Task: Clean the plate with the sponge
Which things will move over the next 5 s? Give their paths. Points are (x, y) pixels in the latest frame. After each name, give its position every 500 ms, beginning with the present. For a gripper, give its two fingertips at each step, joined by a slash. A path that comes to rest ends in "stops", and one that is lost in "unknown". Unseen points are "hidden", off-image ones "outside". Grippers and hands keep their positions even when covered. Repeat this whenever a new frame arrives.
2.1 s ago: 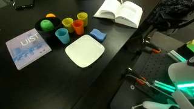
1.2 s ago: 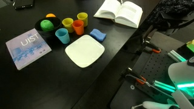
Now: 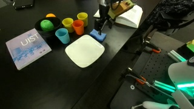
blue sponge: (98, 35) (98, 35) (98, 35) (98, 35) (98, 35) (98, 35) (98, 35) (98, 34) (99, 32) (99, 31) (94, 39)
gripper: (109, 29)/(100, 35) (102, 35)/(95, 42) (101, 34)/(95, 41) (103, 32)/(97, 38) (103, 29)/(98, 36) (102, 30)/(97, 37) (101, 32)/(96, 39) (99, 32)/(97, 37) (100, 31)/(98, 35) (102, 27)/(100, 30) (96, 39)/(94, 41)

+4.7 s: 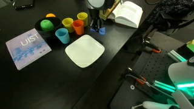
blue sponge: (98, 31) (92, 45) (88, 51) (87, 55) (85, 62) (88, 55) (89, 50) (86, 56) (88, 50) (93, 42) (99, 35)
white square plate: (85, 51) (85, 51) (85, 51) (85, 52) (86, 57) (86, 57) (86, 57) (86, 57) (86, 57) (86, 56) (87, 55)
gripper: (99, 30)/(97, 32) (92, 45)/(91, 48) (89, 50)/(88, 53) (88, 56)/(87, 58) (87, 62)/(86, 64) (91, 50)/(90, 51) (90, 50)/(89, 52) (87, 58)/(86, 60) (89, 50)/(88, 51) (90, 46)/(90, 47) (98, 32)/(97, 34)

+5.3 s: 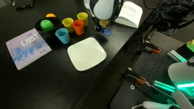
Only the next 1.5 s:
gripper: (104, 30)/(103, 32) (104, 32)/(103, 33) (104, 22)/(98, 28) (101, 16)/(92, 26)

